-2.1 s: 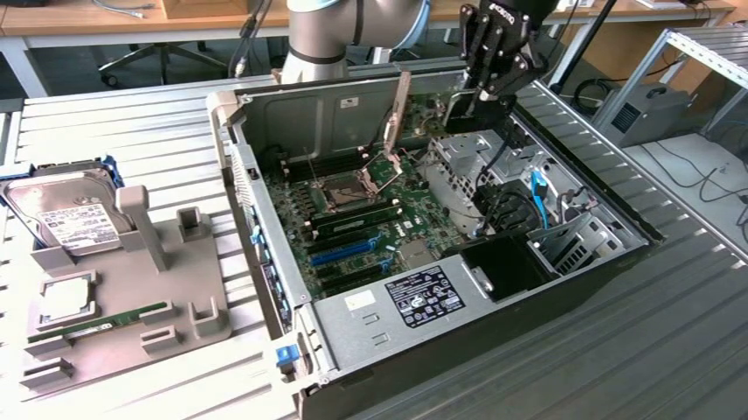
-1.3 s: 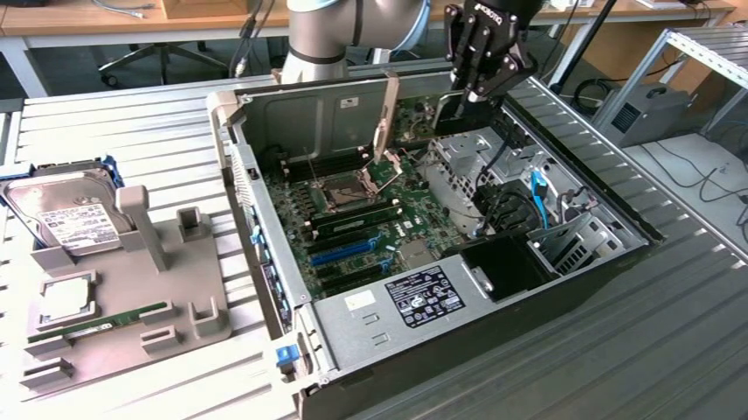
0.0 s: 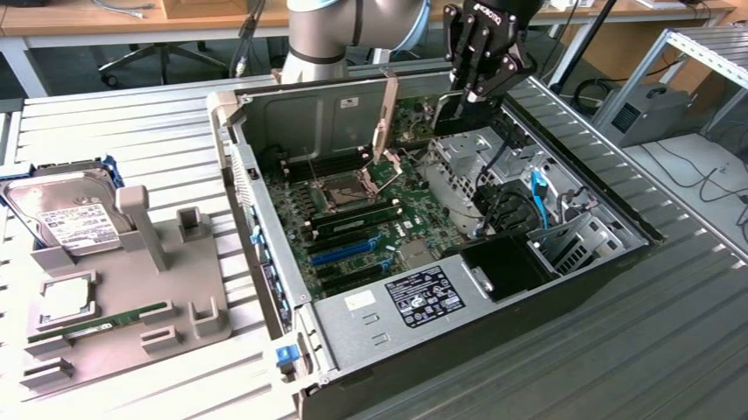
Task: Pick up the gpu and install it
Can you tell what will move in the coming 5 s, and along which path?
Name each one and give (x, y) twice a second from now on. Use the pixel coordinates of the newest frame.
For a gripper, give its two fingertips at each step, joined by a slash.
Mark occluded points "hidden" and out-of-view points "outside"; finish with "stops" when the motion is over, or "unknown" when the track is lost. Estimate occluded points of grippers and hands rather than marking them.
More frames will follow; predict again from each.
graphics card (GPU): (438, 115) (435, 116) (430, 117) (420, 118) (415, 119) (411, 120) (409, 121) (406, 121) (403, 121) (398, 122) (396, 123)
black robot gripper: (459, 115)/(457, 111) (456, 116)/(453, 112) (450, 117)/(447, 112) (441, 118)/(438, 113) (436, 119)/(434, 115) (433, 120)/(430, 116) (430, 121)/(427, 116) (427, 121)/(425, 116) (424, 121)/(422, 117) (419, 122)/(417, 118) (417, 123)/(414, 118)

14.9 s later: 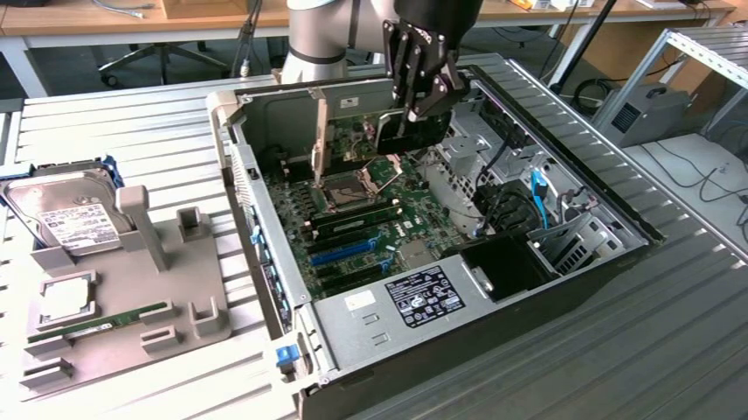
graphics card (GPU): (381, 135) (381, 136) (380, 137) (380, 138) (379, 139) (379, 140) (379, 141) (377, 145) (376, 151) (375, 156) (373, 161)
black robot gripper: (401, 135)/(399, 131) (400, 136)/(398, 132) (400, 137)/(398, 132) (400, 138)/(397, 133) (399, 139)/(397, 135) (399, 141)/(397, 136) (399, 142)/(396, 137) (397, 147)/(395, 142) (395, 152)/(393, 147) (393, 157)/(391, 152) (391, 162)/(388, 158)

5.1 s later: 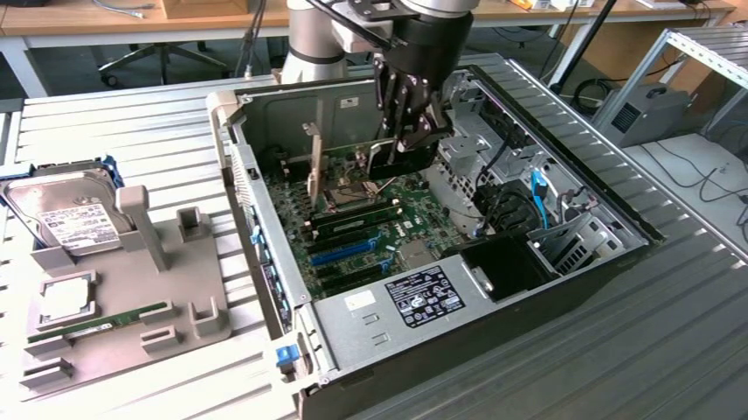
graphics card (GPU): (373, 162) (371, 168) (369, 173) (368, 179) (366, 182) (366, 184) (367, 187) (370, 190) (372, 195) (371, 199) (369, 204)
black robot gripper: (390, 163)/(388, 159) (388, 169)/(386, 164) (386, 174)/(384, 170) (384, 180)/(382, 175) (383, 183)/(381, 178) (383, 185)/(380, 180) (385, 188)/(382, 183) (387, 191)/(385, 187) (389, 196)/(387, 191) (387, 201)/(385, 196) (386, 205)/(383, 201)

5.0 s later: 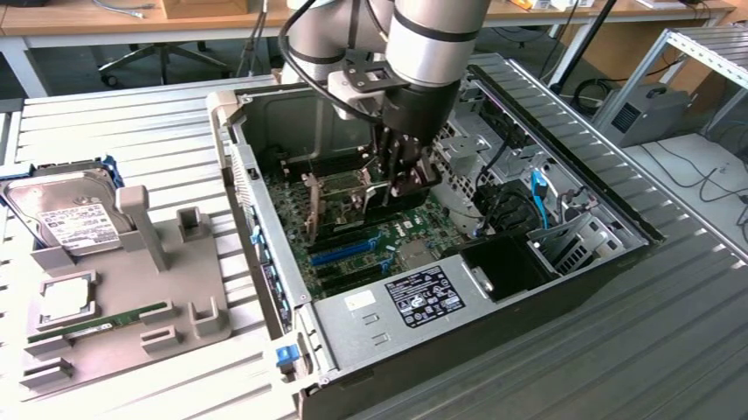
graphics card (GPU): (369, 204) (367, 209) (364, 212) (361, 215) (359, 217) (357, 218) (355, 220) (353, 222) stops
black robot gripper: (386, 205)/(383, 201) (382, 210)/(380, 205) (380, 213)/(377, 208) (378, 216)/(375, 211) (376, 218)/(373, 213) (374, 220)/(371, 215) (372, 221)/(370, 217) (370, 223)/(368, 218) stops

